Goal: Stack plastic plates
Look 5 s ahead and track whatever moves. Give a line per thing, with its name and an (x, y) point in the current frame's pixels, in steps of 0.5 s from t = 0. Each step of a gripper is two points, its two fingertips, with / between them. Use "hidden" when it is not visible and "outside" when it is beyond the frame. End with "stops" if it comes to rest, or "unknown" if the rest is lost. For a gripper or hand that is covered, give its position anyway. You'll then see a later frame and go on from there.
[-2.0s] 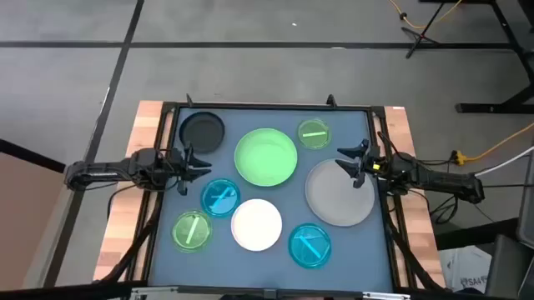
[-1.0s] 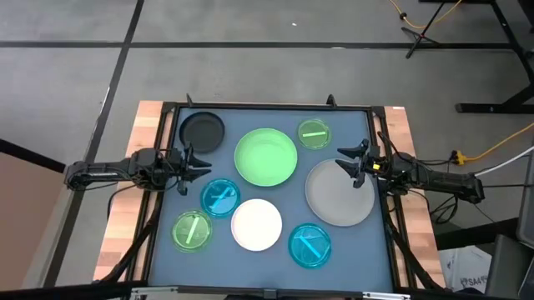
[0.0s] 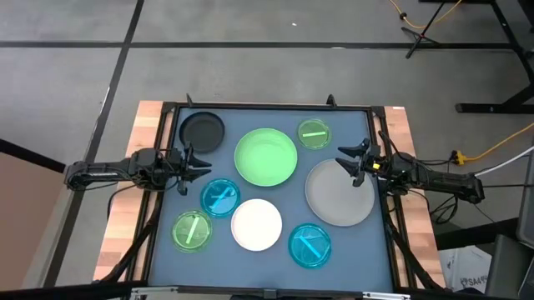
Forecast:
robot's right gripper: (336, 158)/(338, 149) (336, 158)/(338, 149) (339, 151)/(341, 142) (330, 139)/(336, 131) (312, 123)/(320, 117) (295, 118)/(303, 112) (291, 125)/(299, 120) (289, 137)/(296, 131) (288, 144)/(294, 138) (290, 148)/(297, 143) (290, 150)/(296, 145)

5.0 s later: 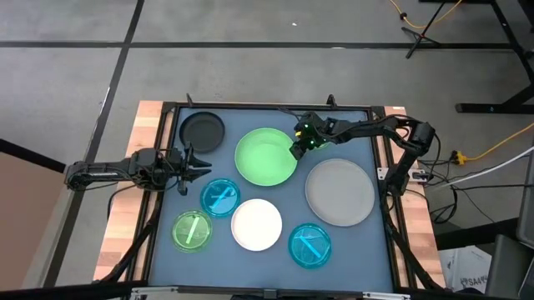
light green plate: (266, 157) (267, 157) (275, 168) (274, 168) (274, 170) (279, 164) (305, 179) (330, 192) (346, 193) (343, 191) (342, 190)
robot's right gripper: (290, 150)/(296, 145) (291, 148)/(294, 146) (293, 147)/(293, 147) (290, 146)/(290, 146) (288, 147)/(288, 147) (294, 140)/(294, 140) (315, 151)/(315, 151) (334, 160)/(334, 160) (343, 162)/(343, 162) stops

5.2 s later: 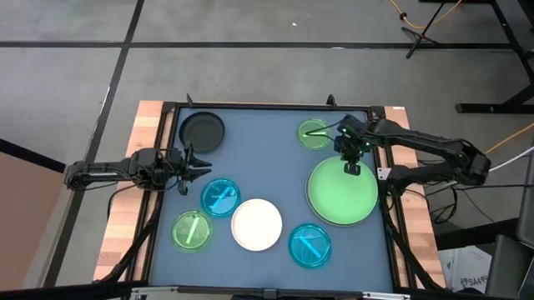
robot's left gripper: (212, 166)/(211, 171) (212, 166)/(211, 170) (211, 158)/(211, 162) (210, 150)/(211, 154) (214, 146)/(215, 150) (220, 139)/(222, 143) (229, 131)/(231, 135) (229, 128)/(232, 131) (223, 137)/(226, 139) (220, 139)/(223, 142) (220, 140)/(223, 142)

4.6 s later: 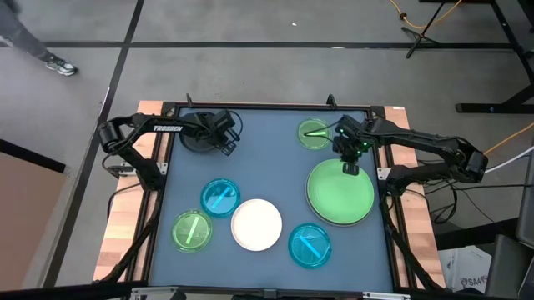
small black plate: (201, 132) (201, 132) (200, 132) (200, 131) (199, 131) (207, 133) (219, 140) (246, 140) (259, 145) (268, 146) (276, 147)
robot's left gripper: (220, 139)/(223, 142) (220, 140)/(223, 142) (216, 141)/(219, 144) (216, 143)/(219, 146) (217, 144)/(218, 145) (221, 148)/(222, 149) (232, 158)/(232, 158) (254, 156)/(254, 157) (265, 163)/(265, 163) (274, 173)/(274, 173) (280, 181)/(280, 181)
robot's right gripper: (341, 161)/(341, 158) (339, 160)/(339, 157) (339, 160)/(339, 157) (339, 160)/(339, 157) (339, 160)/(339, 157) (337, 158)/(337, 155) (322, 145)/(323, 143) (312, 137)/(317, 133) (305, 129)/(310, 125) (304, 128)/(310, 125) (306, 125)/(311, 120)

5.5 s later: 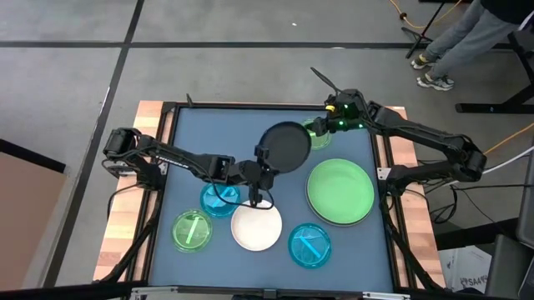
small black plate: (285, 148) (284, 149) (284, 149) (284, 142) (284, 138) (285, 138) (285, 137) (288, 135) (293, 141) (308, 157) (326, 174)
robot's left gripper: (278, 171)/(278, 171) (277, 174)/(277, 175) (276, 172)/(276, 173) (276, 165)/(276, 165) (279, 162)/(279, 162) (279, 162)/(279, 162) (279, 161)/(279, 162) (282, 159)/(281, 163) (287, 170)/(286, 175) (287, 181)/(286, 186) (287, 184)/(286, 188)
robot's right gripper: (306, 127)/(313, 125) (302, 122)/(308, 121) (303, 127)/(309, 126) (304, 130)/(309, 129) (303, 130)/(309, 129) (305, 129)/(308, 129) (306, 129)/(307, 129) (307, 127)/(308, 127) (311, 128)/(311, 128) (322, 151)/(322, 151) (341, 163)/(341, 163)

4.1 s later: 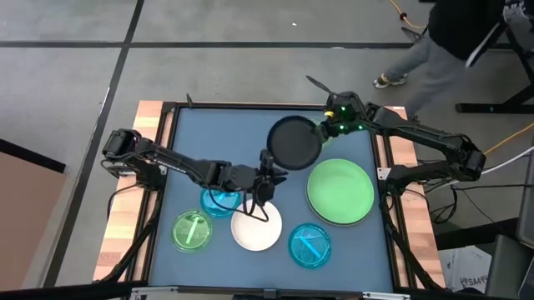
small black plate: (295, 142) (312, 160) (329, 178) (343, 191) (342, 191) stops
robot's left gripper: (287, 173)/(286, 177) (287, 183)/(286, 188) (287, 184)/(286, 188) (287, 183)/(286, 188) (287, 183)/(286, 188) (286, 184)/(286, 189) (286, 184)/(286, 189) (286, 183)/(285, 188) (279, 180)/(279, 185) (265, 177)/(266, 182) (259, 187)/(260, 191)
robot's right gripper: (313, 132)/(313, 132) (326, 156)/(327, 156) (342, 164)/(342, 164) (343, 171)/(343, 170) (343, 168)/(343, 168) (343, 168)/(343, 168) (344, 166)/(344, 166) stops

